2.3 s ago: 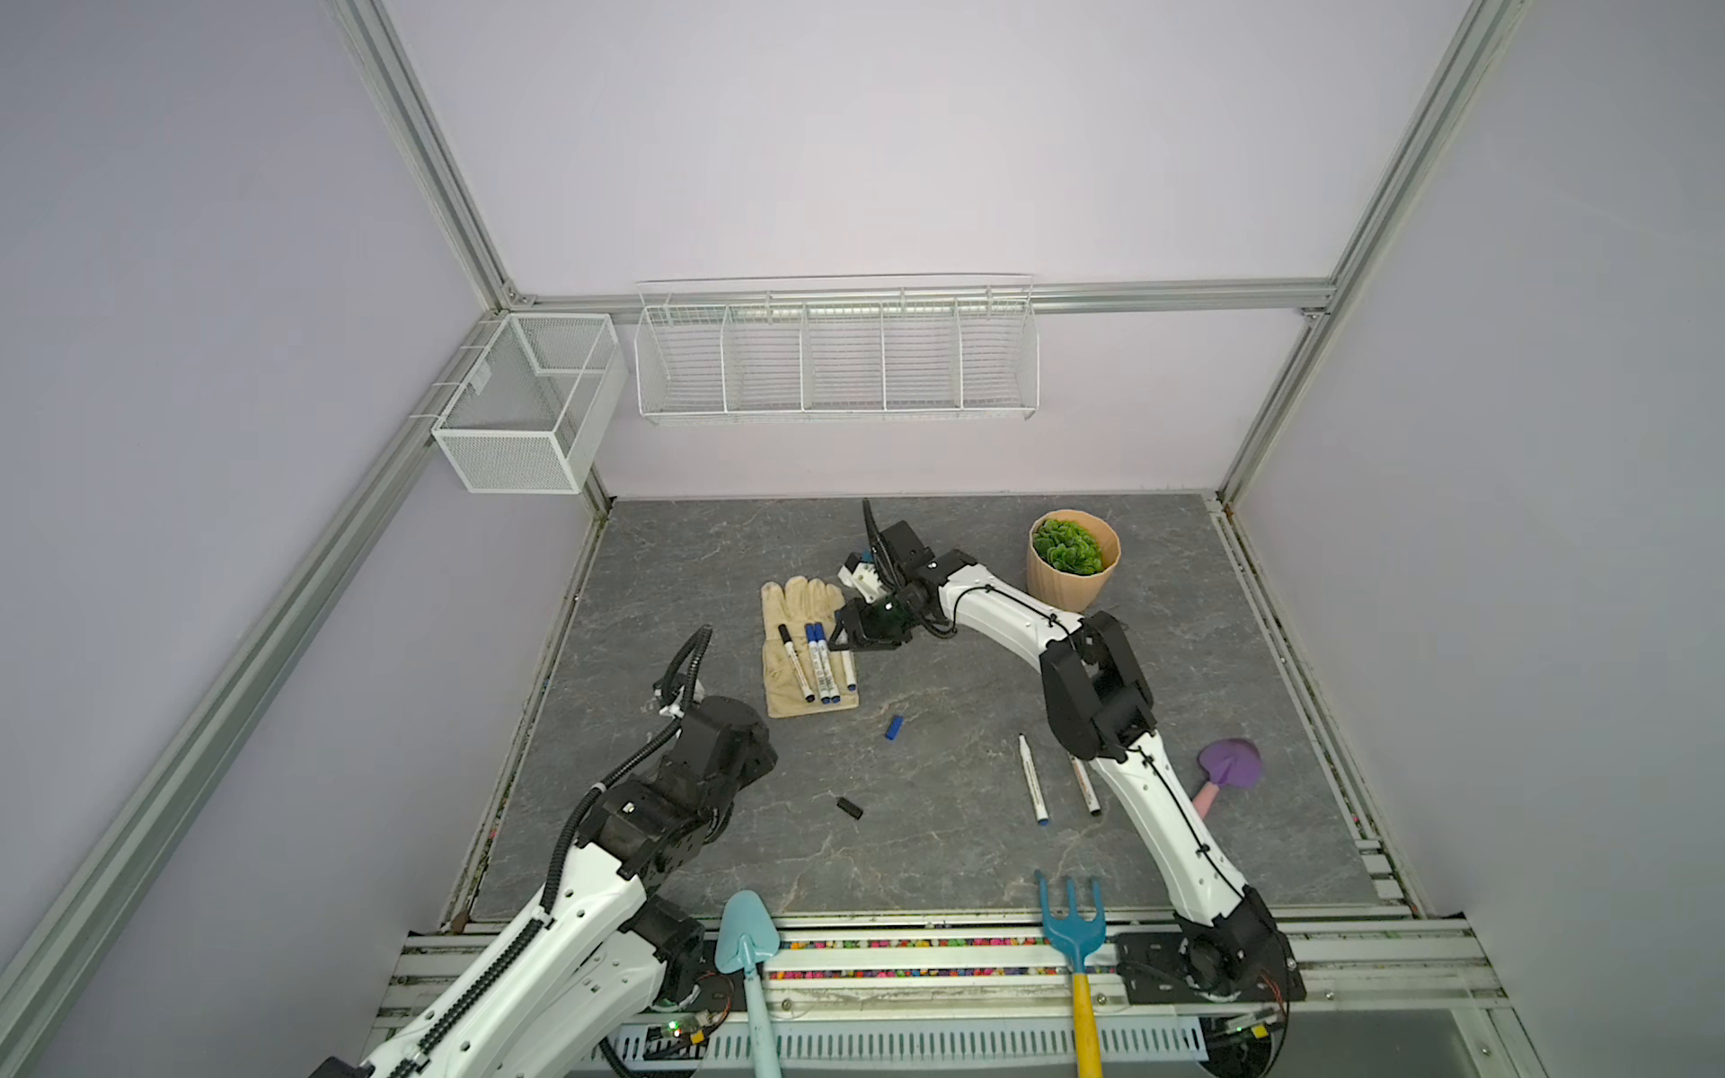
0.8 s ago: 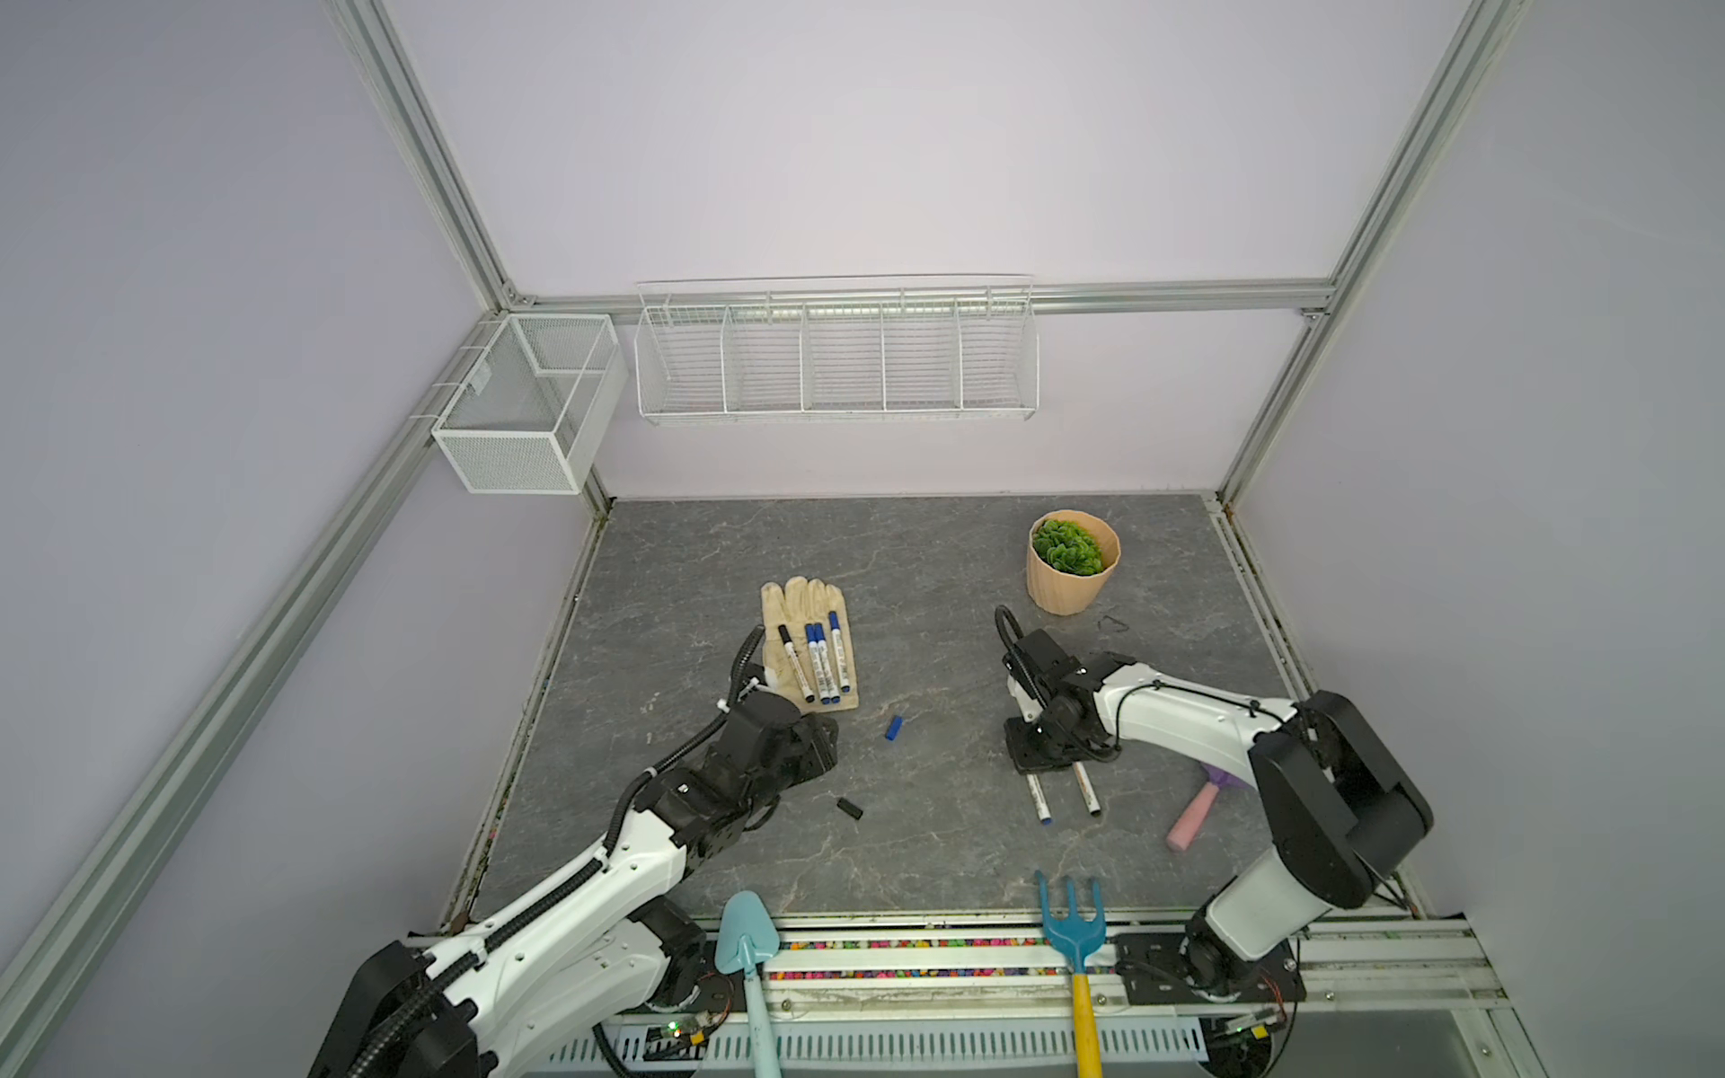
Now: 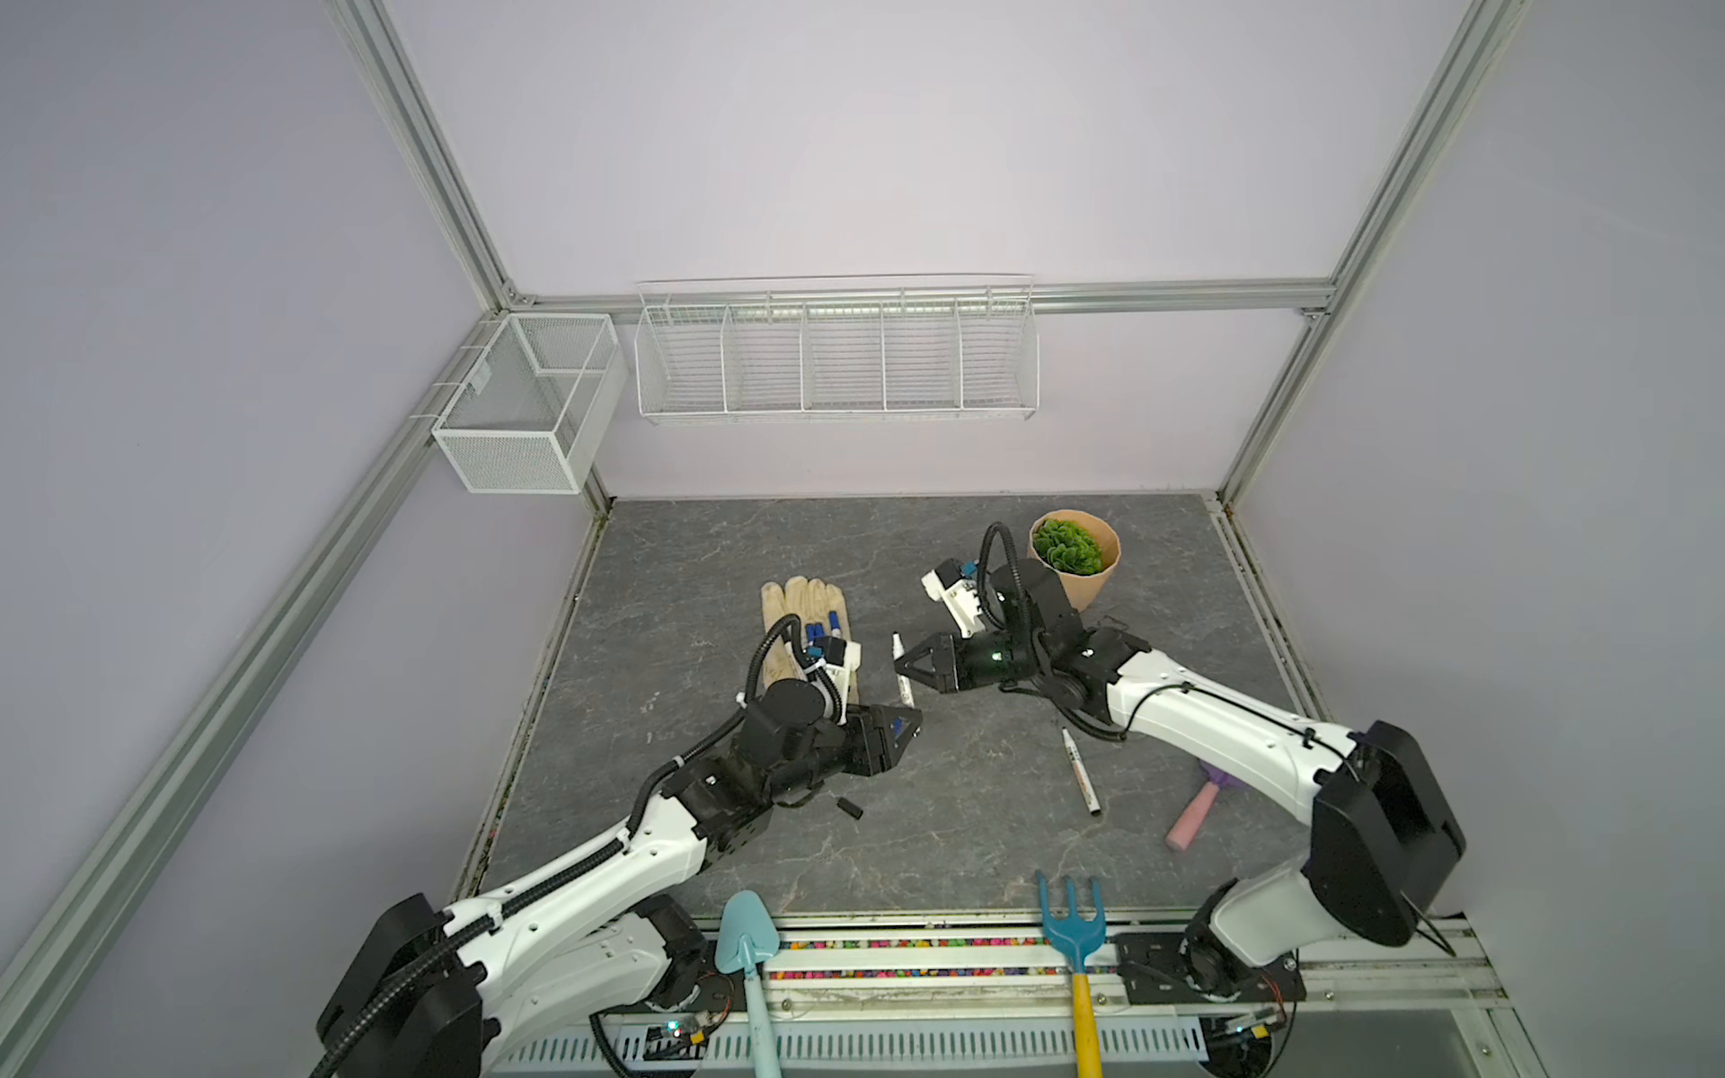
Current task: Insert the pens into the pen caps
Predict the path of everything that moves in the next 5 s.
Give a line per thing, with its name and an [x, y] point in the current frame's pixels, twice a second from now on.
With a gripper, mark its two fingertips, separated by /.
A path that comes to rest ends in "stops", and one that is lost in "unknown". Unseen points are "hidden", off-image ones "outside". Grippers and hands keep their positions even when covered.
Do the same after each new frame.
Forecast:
white pen with blue tip: [903, 679] [898, 682] [865, 679] [836, 692] [807, 704] [785, 714] [788, 714] [794, 715] [810, 718] [847, 721] [861, 720]
blue pen cap: [892, 728] hidden [892, 728] hidden hidden hidden hidden hidden hidden [875, 646] [862, 647]
left gripper: [914, 709]/[916, 725] [906, 695]/[911, 709] [871, 693]/[879, 701] [844, 714]/[853, 721] [817, 735]/[827, 741] [796, 752]/[806, 757] [798, 752]/[809, 757] [802, 752]/[812, 757] [816, 748]/[825, 755] [856, 734]/[859, 745] [871, 730]/[871, 743]
right gripper: [898, 660]/[900, 671] [892, 658]/[895, 668] [892, 663]/[898, 676] [885, 686]/[897, 695] [879, 709]/[896, 713] [873, 729]/[894, 729] [870, 732]/[888, 733] [868, 726]/[884, 729] [870, 698]/[882, 703] [868, 630]/[875, 644] [856, 631]/[862, 643]

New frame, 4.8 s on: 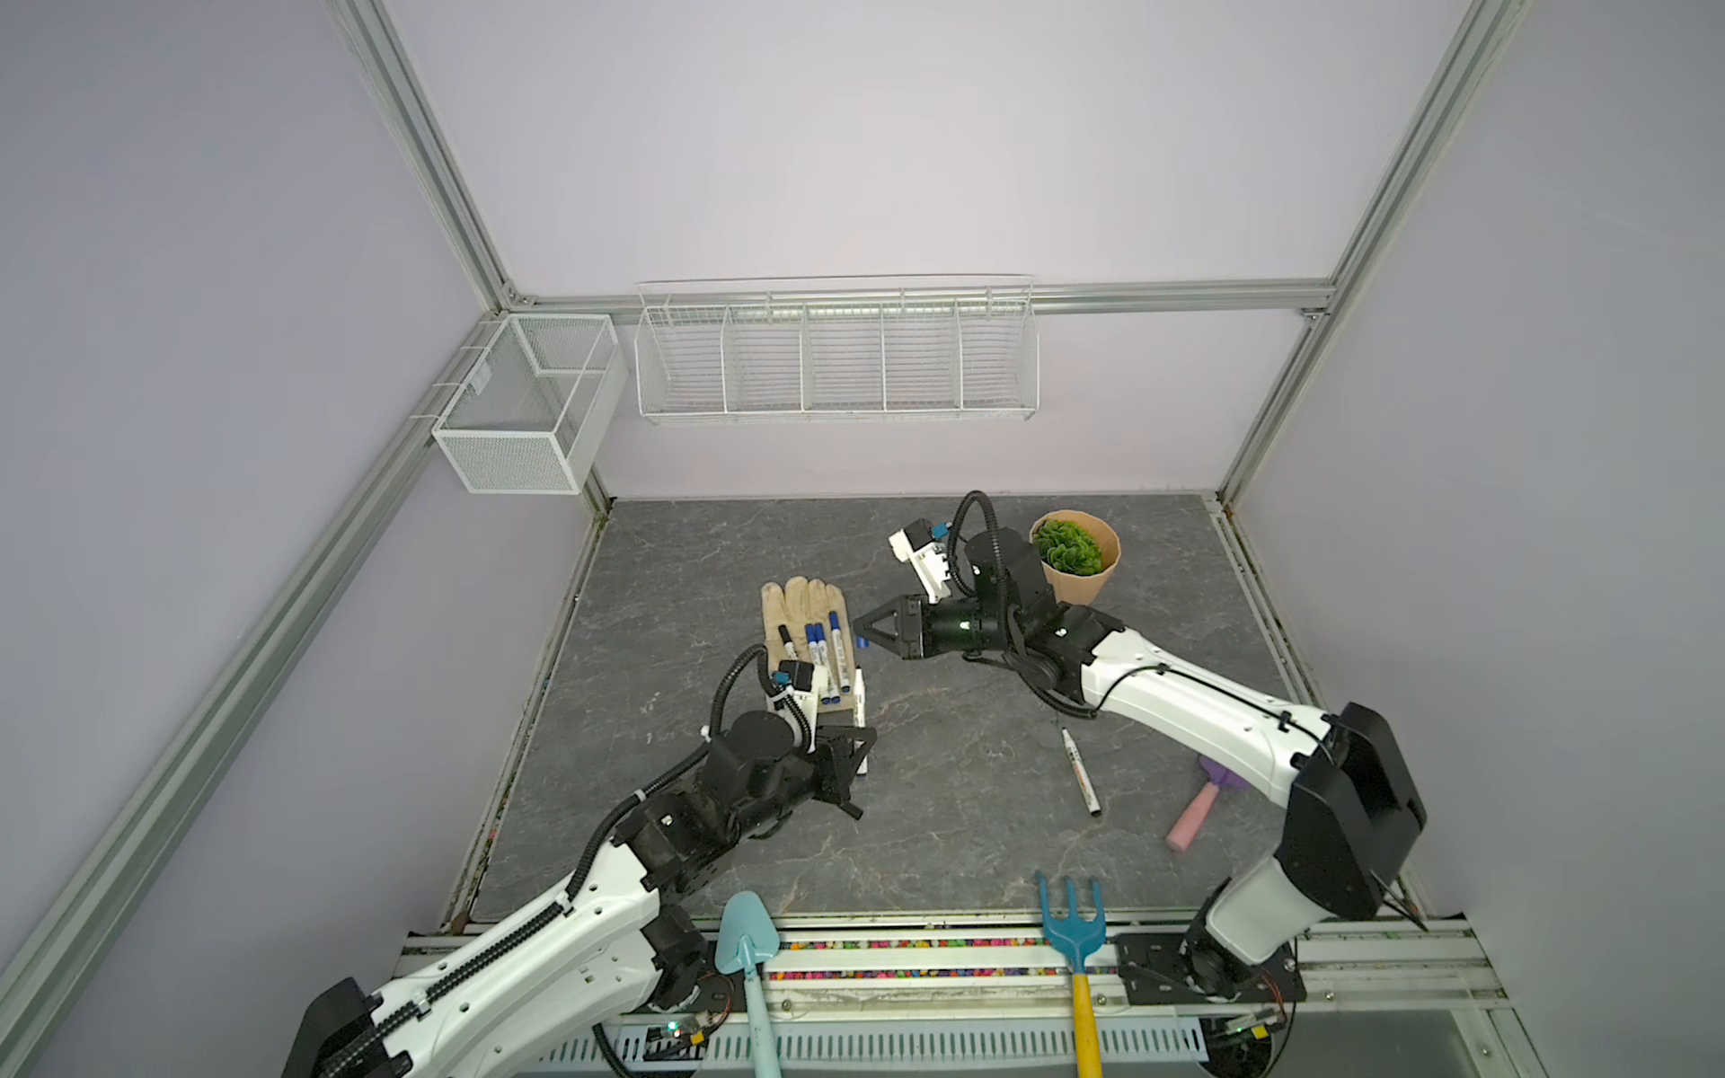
white pen with blue tip: [860, 720] [862, 720] [862, 720] [869, 721] [878, 723] [885, 725] [876, 725] [878, 718] [823, 590] [776, 631] [770, 666]
blue pen cap: [862, 641] [861, 655] [860, 662] [866, 668] [876, 674] [885, 678] [882, 683] [881, 678] [784, 554] [758, 598] hidden
left gripper: [871, 730]/[871, 744] [872, 728]/[872, 742] [873, 726]/[873, 740] [881, 725]/[881, 738] [890, 726]/[890, 739] [896, 727]/[896, 741] [882, 725]/[889, 735] [879, 718]/[889, 724] [836, 592]/[848, 602] [797, 640]/[806, 653] [786, 660]/[789, 677]
right gripper: [857, 625]/[862, 639] [853, 639]/[861, 650] [852, 646]/[860, 657] [861, 647]/[868, 659] [873, 651]/[879, 665] [882, 659]/[888, 672] [882, 665]/[887, 676] [884, 664]/[889, 676] [932, 734]/[941, 743] [939, 722]/[950, 732] [942, 716]/[952, 725]

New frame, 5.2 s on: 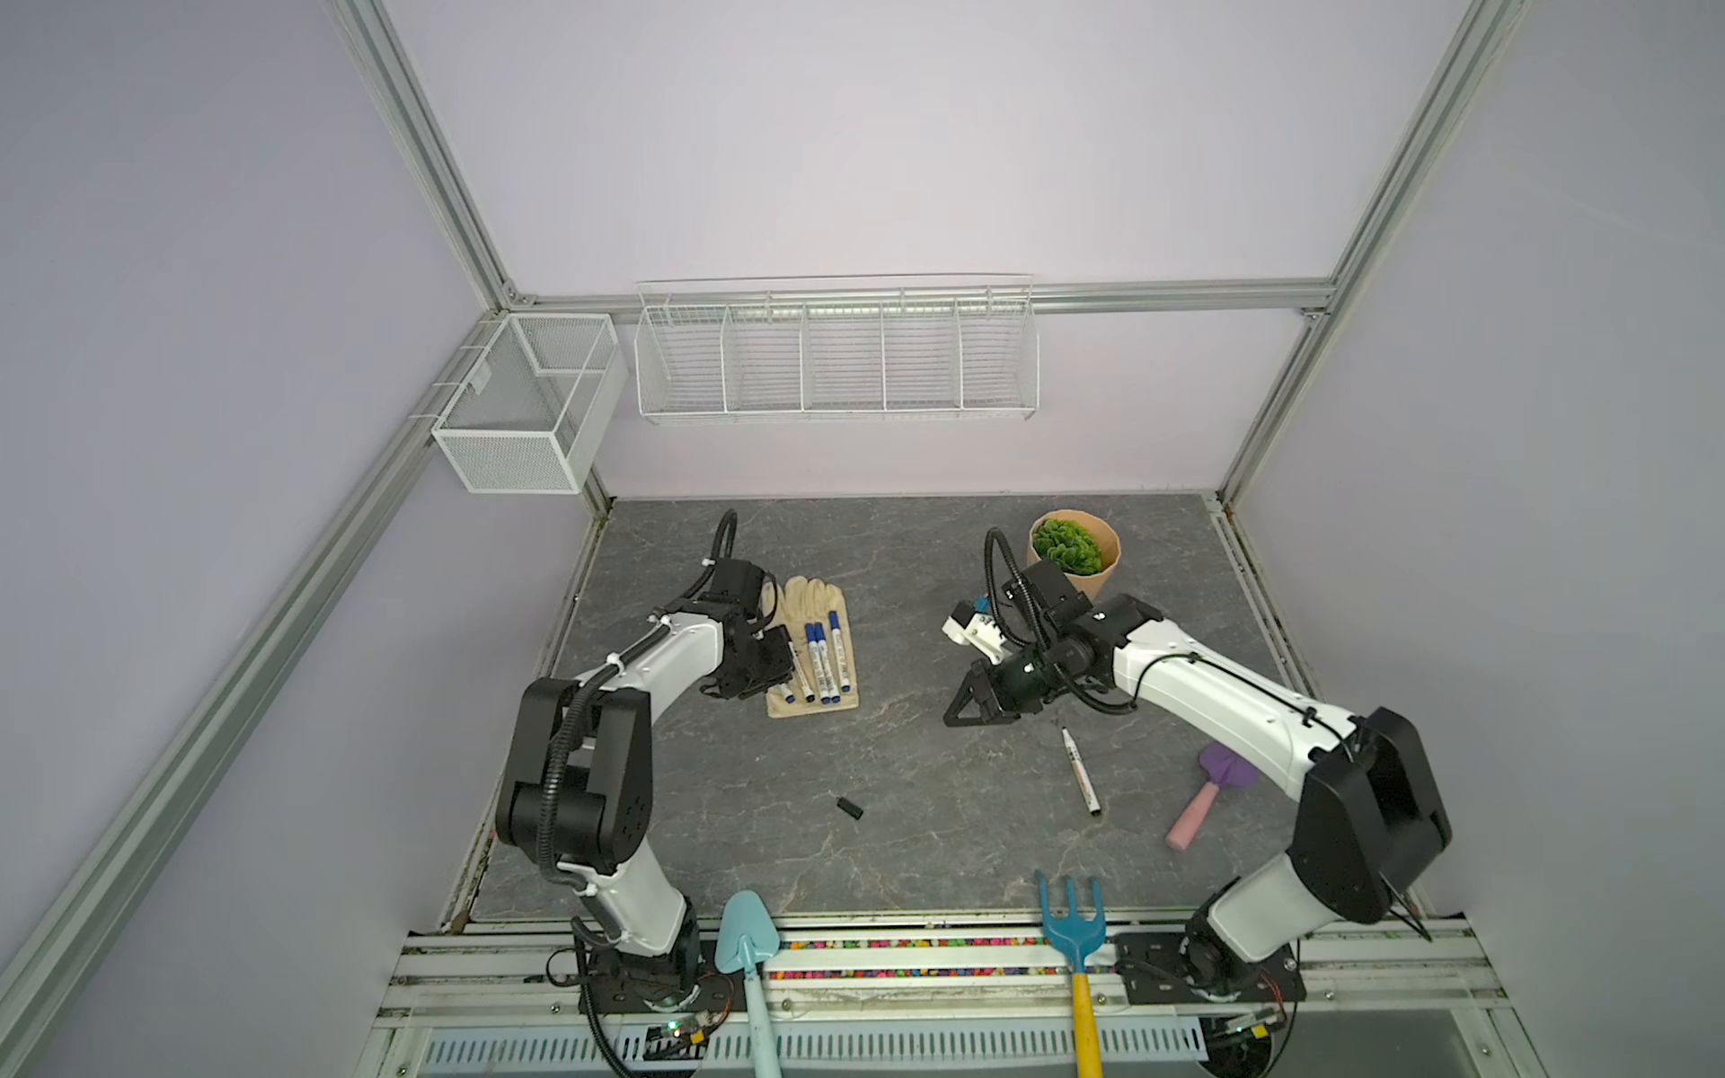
white pen with black tip: [1081, 771] [1081, 771] [1079, 771] [1039, 755] [908, 689] [887, 683] [889, 679] [889, 678] [875, 677] [803, 704] [736, 731]
left gripper: [784, 660]/[784, 679] [790, 647]/[790, 668] [813, 688]/[812, 710] [824, 699]/[822, 719] [884, 719]/[887, 737] [884, 707]/[886, 729] [888, 706]/[888, 722] [905, 690]/[905, 706] [886, 685]/[889, 698] [814, 717]/[821, 726] [746, 747]/[757, 752]
right gripper: [943, 717]/[954, 725] [992, 701]/[1008, 711] [1055, 747]/[1080, 752] [1029, 743]/[1042, 748] [902, 673]/[906, 686] [879, 670]/[885, 681] [881, 666]/[887, 676] [882, 664]/[887, 675] [879, 673]/[886, 684] [854, 749]/[871, 759] [830, 819]/[857, 830]

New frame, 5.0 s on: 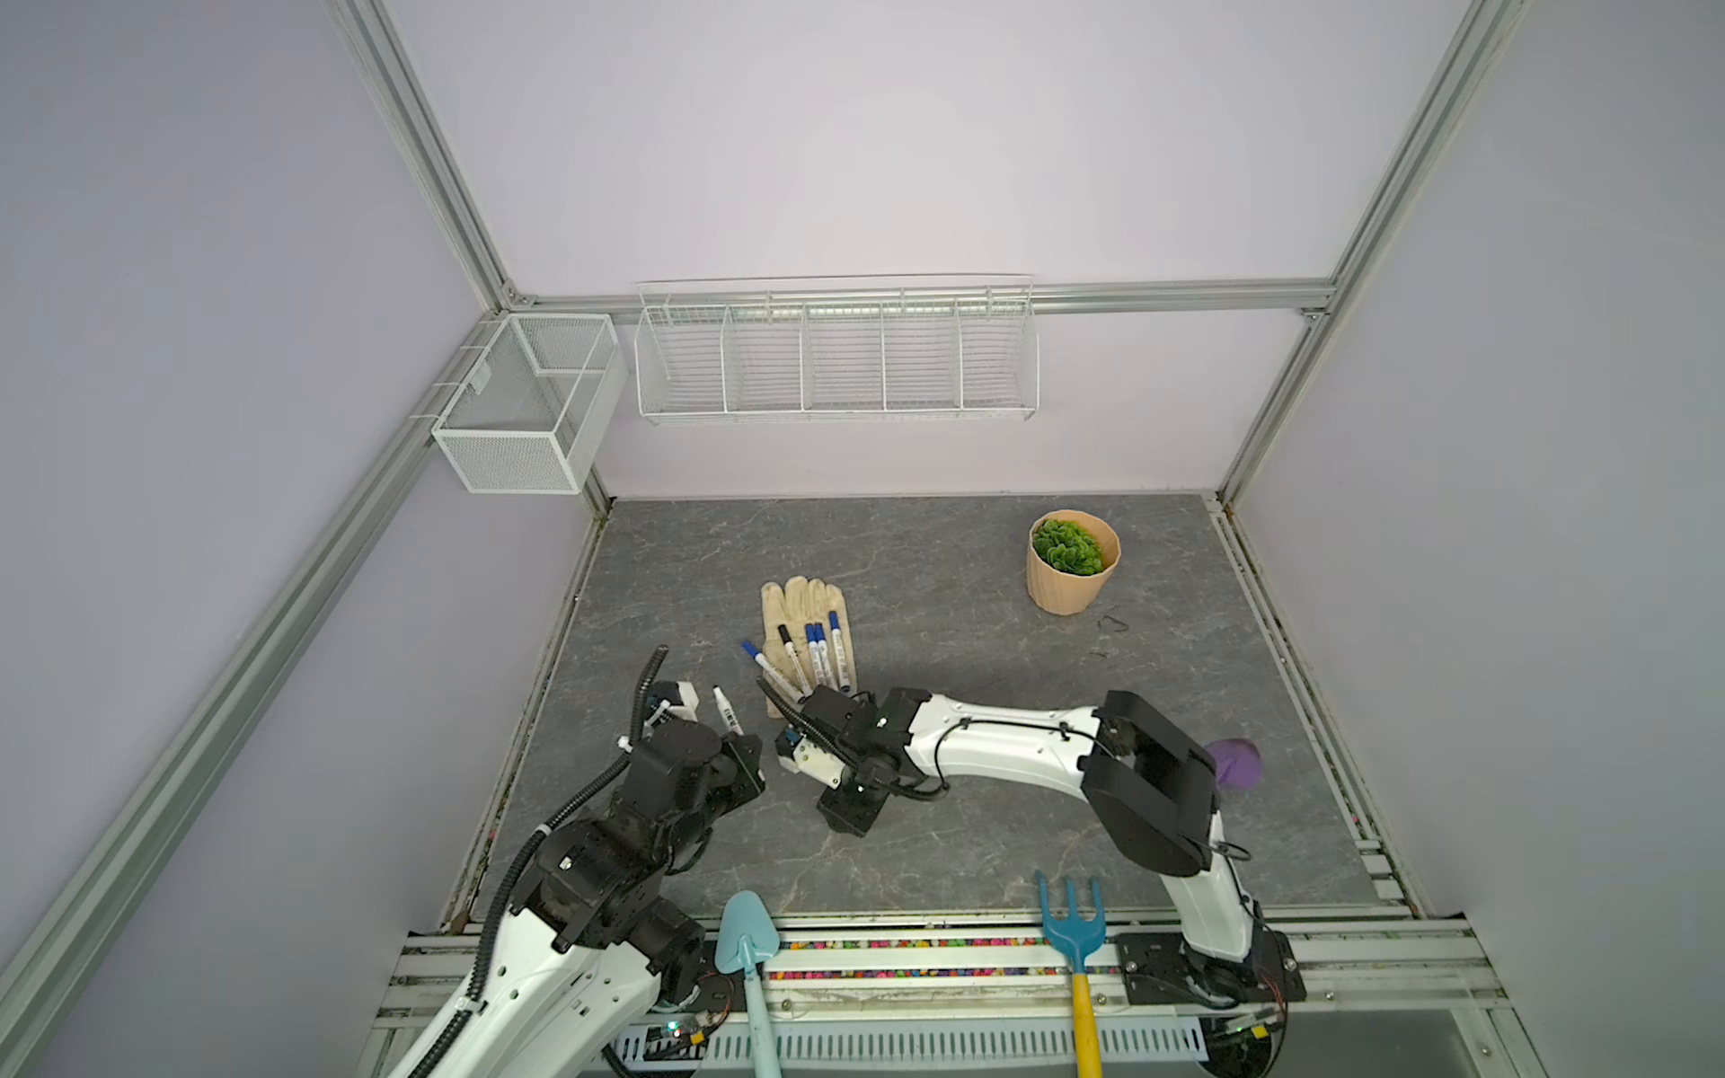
white pen with black tip: [736, 730] [736, 733] [751, 731] [845, 745] [872, 736] [873, 733] [873, 736] [873, 735] [875, 730] stops
black pen cap: hidden hidden hidden [898, 641] [872, 649] [870, 661] [868, 666] [868, 665] [871, 662] stops
left gripper: [747, 747]/[757, 752] [744, 749]/[755, 754] [759, 747]/[770, 752] [856, 754]/[856, 767] [885, 745]/[885, 758] [887, 741]/[887, 755] [887, 744]/[887, 757] [887, 743]/[887, 756] [890, 736]/[890, 749] [893, 728]/[893, 742] [896, 721]/[896, 735]
right gripper: [830, 819]/[857, 830] [825, 822]/[852, 833] [832, 814]/[854, 825] [891, 645]/[895, 659] [870, 641]/[872, 654] [868, 653]/[870, 666] [865, 658]/[868, 671] [866, 657]/[869, 671] [871, 654]/[874, 668] stops

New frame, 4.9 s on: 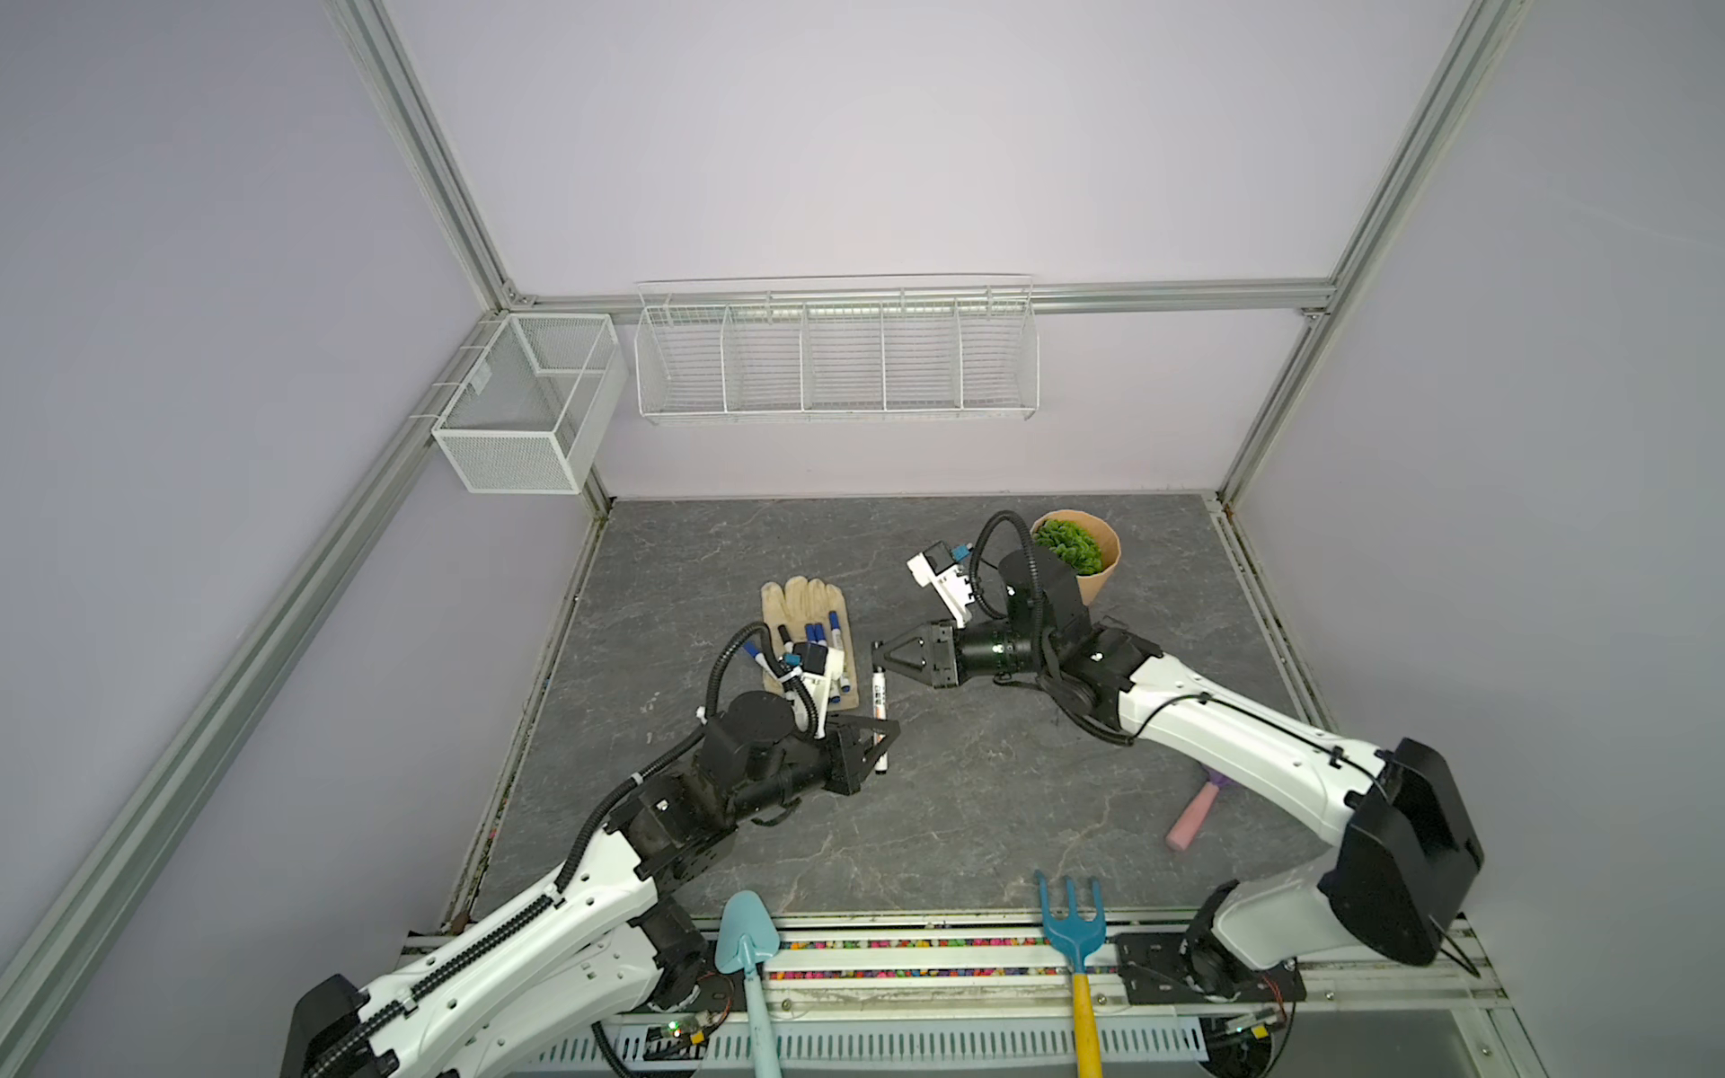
white pen with black tip: [879, 720] [888, 711] [885, 702] [876, 694] [870, 684] [876, 704] [878, 715] [877, 720] [876, 730] stops
black pen cap: [876, 655] [889, 650] [888, 647] [879, 649] [871, 643] [878, 661] [881, 672] [879, 679] [883, 689] [891, 696] [892, 701]
left gripper: [895, 722]/[895, 736] [904, 713]/[904, 727] [901, 707]/[901, 718] [888, 702]/[892, 711] [879, 694]/[889, 701] [881, 710]/[893, 716] [881, 720]/[894, 725] [879, 725]/[893, 731] [877, 737]/[889, 744] [879, 746]/[889, 754] [866, 734]/[877, 742]
right gripper: [881, 647]/[884, 663] [888, 642]/[891, 656] [885, 639]/[888, 653] [885, 675]/[889, 689] [884, 700]/[890, 714] [878, 666]/[884, 679] [875, 656]/[881, 669] [874, 663]/[879, 674] [877, 673]/[884, 685] [887, 681]/[895, 693] [900, 681]/[908, 692]

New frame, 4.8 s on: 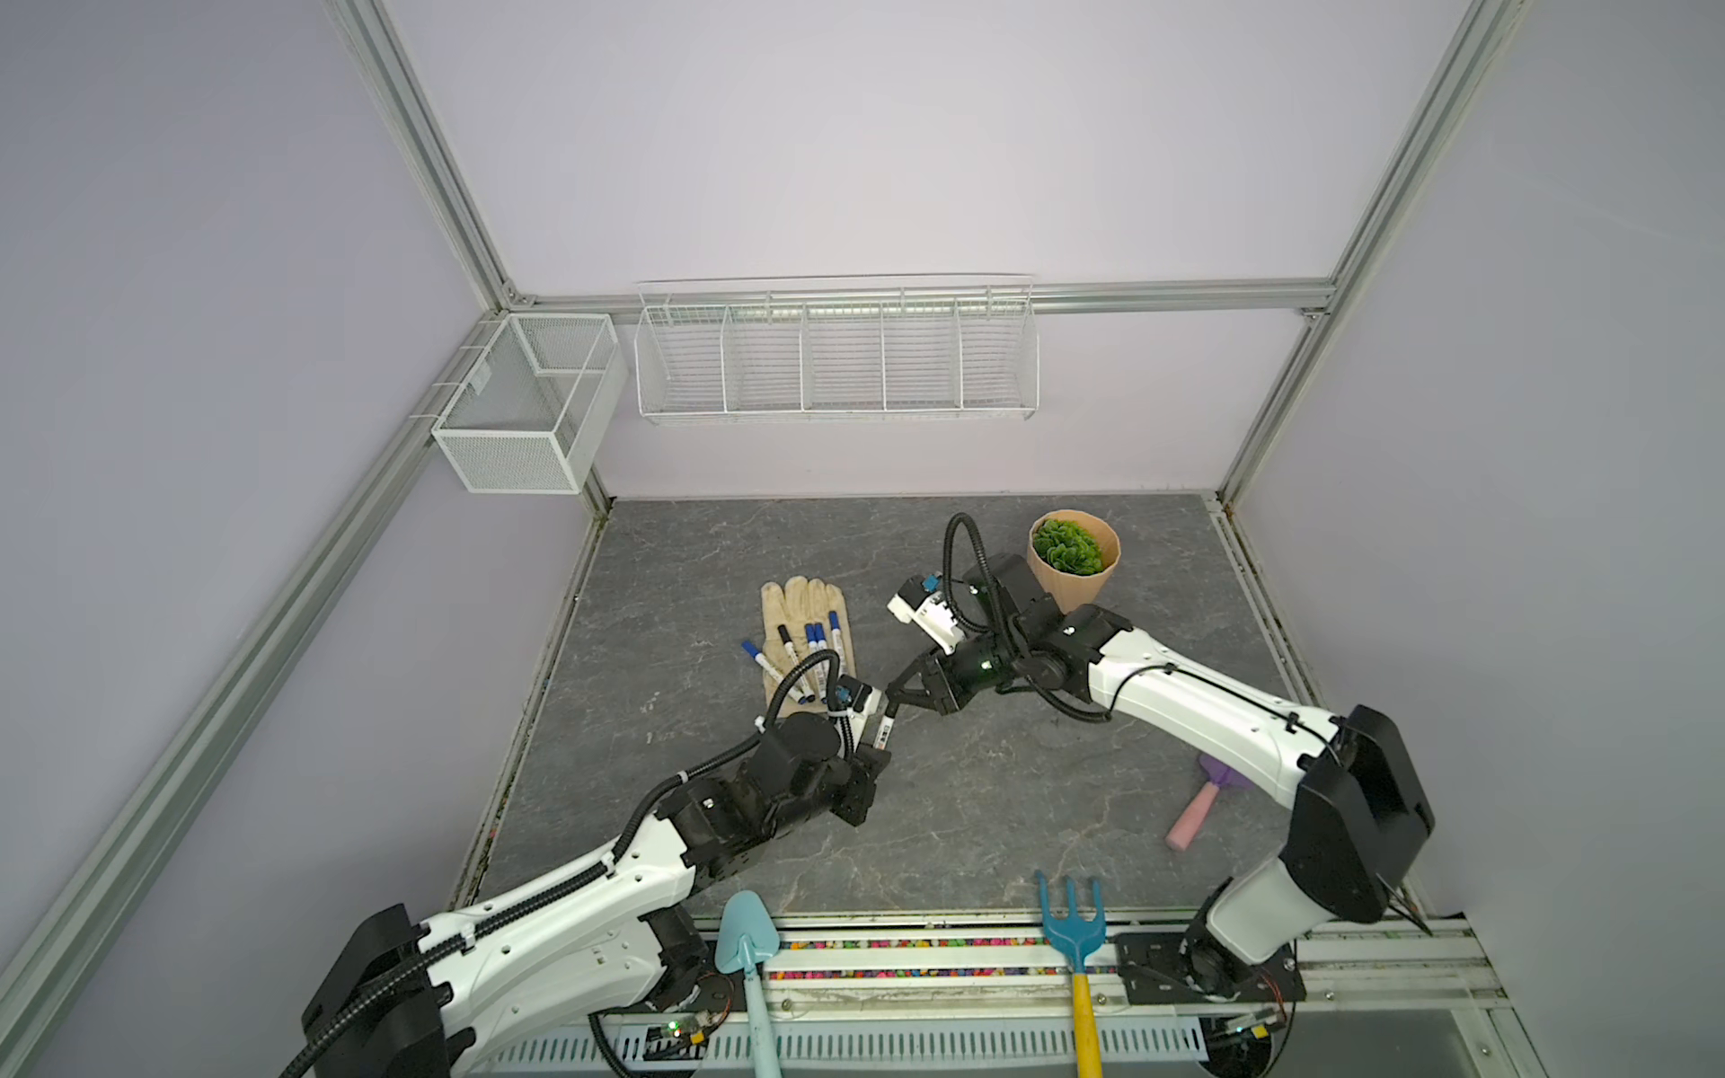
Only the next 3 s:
white pen with black tip: [881, 738] hidden hidden hidden [814, 668] stops
black pen cap: [892, 701] hidden hidden hidden [811, 641] stops
left gripper: [879, 749]/[889, 757] [847, 711]/[858, 719] [815, 673]/[826, 681] [813, 658]/[823, 667] [809, 641]/[822, 655] [752, 658]/[773, 665] [706, 671]/[733, 674]
right gripper: [887, 687]/[895, 698] [919, 673]/[927, 683] [950, 658]/[959, 669] [972, 664]/[980, 675] [1008, 666]/[1016, 676] [1075, 670]/[1094, 676] [1129, 674]/[1156, 676]

